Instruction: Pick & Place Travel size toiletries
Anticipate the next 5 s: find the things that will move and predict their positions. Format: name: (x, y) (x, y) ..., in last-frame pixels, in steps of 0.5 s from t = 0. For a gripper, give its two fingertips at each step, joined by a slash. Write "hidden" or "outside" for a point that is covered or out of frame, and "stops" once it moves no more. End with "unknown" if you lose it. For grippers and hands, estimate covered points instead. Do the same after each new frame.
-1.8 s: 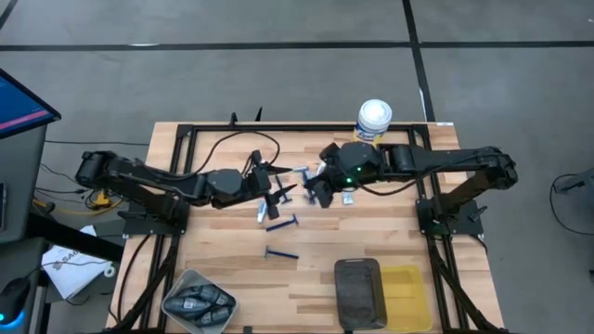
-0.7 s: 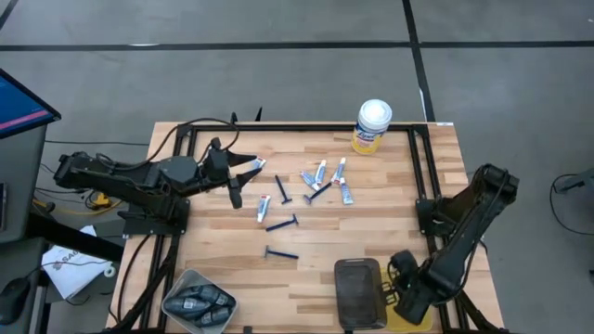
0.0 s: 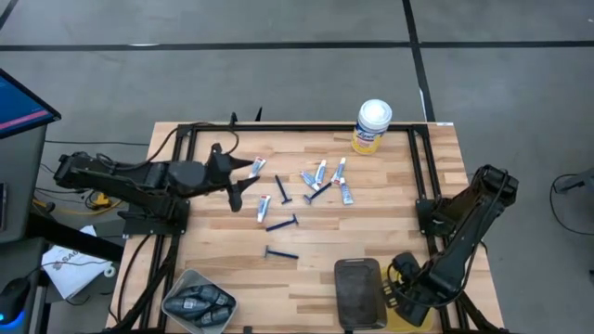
blue disposable razor: (283, 224) (283, 224) (283, 224) (283, 224) (285, 214) (282, 183) hidden (400, 174) stops
robot's left gripper: (255, 161)/(261, 175) (267, 203)/(270, 216) (280, 219)/(282, 230) (279, 223)/(280, 228) (283, 219)/(283, 220) (281, 183)/(281, 184) (280, 185)/(280, 185) (275, 221)/(274, 224) (277, 254)/(273, 266) (292, 252)/(288, 264) (292, 249)/(289, 260)
robot's right gripper: (399, 291)/(413, 285) (395, 266)/(406, 261) (388, 263)/(399, 258) (387, 262)/(396, 258) (374, 246)/(383, 241) (327, 207)/(336, 196) (299, 198)/(302, 185) (322, 221)/(325, 208) (325, 229)/(328, 216) stops

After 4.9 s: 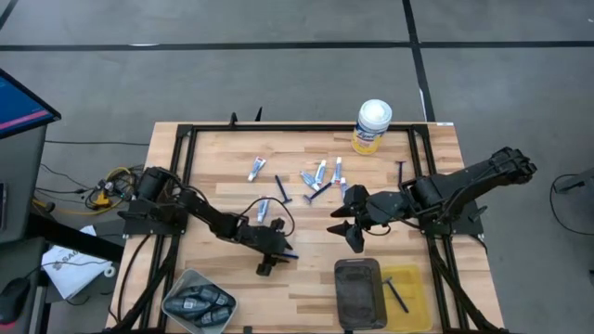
blue disposable razor: (281, 254) (282, 241) (284, 229) (280, 197) (274, 177) (286, 177) (307, 177) (307, 182) (312, 189) (327, 201) (348, 216)
robot's left gripper: (292, 249)/(289, 261) (290, 255)/(290, 257) (290, 237)/(290, 239) (289, 194)/(289, 195) (278, 170)/(278, 171) (294, 171)/(293, 172) (316, 172)/(316, 174) (318, 176)/(317, 177) (319, 183)/(319, 185) (328, 201)/(328, 202) (352, 212)/(352, 213)
robot's right gripper: (328, 230)/(331, 217) (328, 230)/(332, 217) (328, 230)/(331, 217) (327, 226)/(331, 213) (317, 216)/(321, 202) (308, 185)/(314, 172) (308, 192)/(313, 178) (308, 193)/(311, 178) (312, 193)/(314, 178) (367, 218)/(367, 205) (361, 221)/(362, 207)

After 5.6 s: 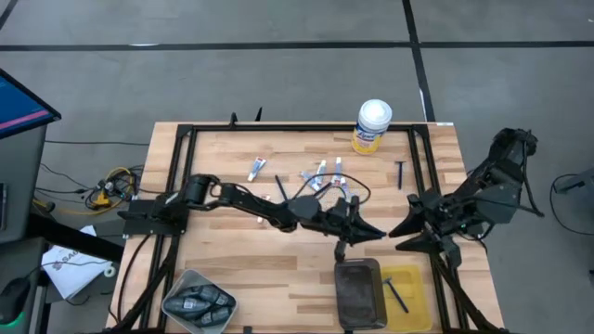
blue disposable razor: (374, 235) (373, 209) (363, 187) (358, 187) (358, 188) (358, 189) (362, 188) (374, 189) (397, 234) (406, 299) (406, 304)
robot's left gripper: (381, 236)/(381, 237) (387, 225)/(387, 226) (372, 178)/(372, 179) (368, 180)/(368, 182) (369, 181)/(368, 182) (369, 182)/(369, 184) (369, 182)/(369, 184) (374, 188)/(372, 198) (338, 168)/(340, 187) (300, 147)/(304, 161) (297, 147)/(302, 162)
robot's right gripper: (397, 250)/(390, 238) (396, 265)/(394, 257) (381, 229)/(382, 222) (360, 205)/(364, 184) (350, 201)/(353, 179) (349, 198)/(350, 179) (348, 193)/(348, 191) (367, 192)/(367, 190) (394, 241)/(395, 240) (403, 297)/(404, 296) (400, 295)/(414, 289)

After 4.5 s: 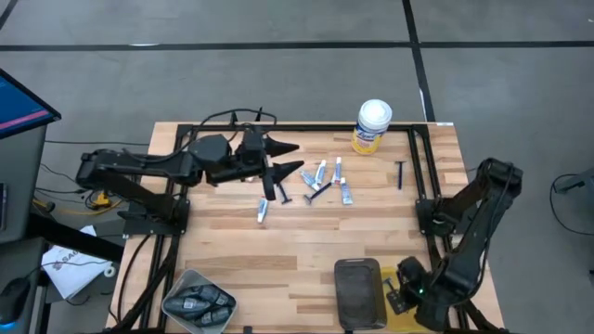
robot's left gripper: (300, 147)/(304, 161) (297, 147)/(302, 162) (273, 138)/(278, 153) (255, 147)/(259, 159) stops
robot's right gripper: (403, 297)/(404, 296) (400, 295)/(414, 289) (406, 223)/(419, 221) (401, 189)/(416, 188) (392, 179)/(405, 178) (391, 182)/(404, 181) (391, 185)/(400, 183) (394, 186)/(395, 186) (403, 192)/(403, 192) (403, 187)/(403, 187) (396, 171)/(409, 171)

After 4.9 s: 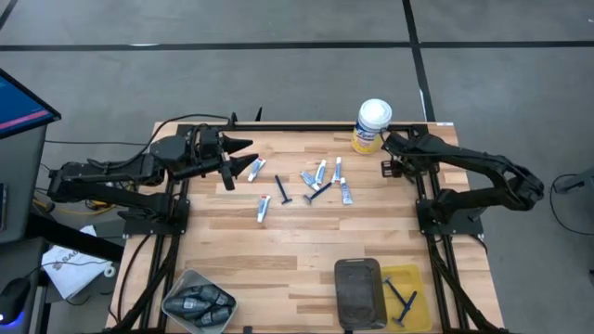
blue disposable razor: (406, 173) (405, 173) (404, 173) (402, 172) (400, 170) (397, 172) (396, 181) (393, 193) (398, 223) (401, 249) (402, 275)
robot's left gripper: (253, 141)/(258, 154) (270, 154)/(275, 167) (274, 158)/(278, 171) stops
robot's right gripper: (399, 173)/(411, 172) (394, 160)/(405, 162) (391, 158)/(404, 162) (390, 165)/(402, 167) (388, 170)/(394, 170) (386, 177)/(387, 177) (377, 182)/(378, 182) (370, 192)/(371, 192) (376, 226)/(376, 226) (392, 277)/(392, 277) (391, 310)/(391, 310)

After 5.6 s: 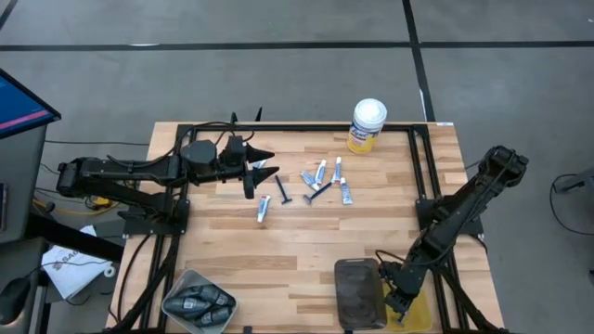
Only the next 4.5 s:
blue disposable razor: (282, 190) (282, 190) (282, 190) (282, 190) (282, 190) (284, 198) (288, 206) (288, 207) (283, 210) (283, 211)
robot's left gripper: (275, 154)/(279, 167) (278, 156)/(282, 169) (292, 180)/(297, 192) (278, 175)/(287, 183) (284, 188)/(286, 201) (285, 188)/(285, 201) (296, 206)/(294, 219) (297, 199)/(294, 212) (287, 206)/(284, 218) (285, 210)/(284, 212)
robot's right gripper: (396, 312)/(398, 309) (391, 312)/(396, 304) (391, 299)/(393, 294) (386, 282)/(387, 278) (379, 275)/(380, 269) stops

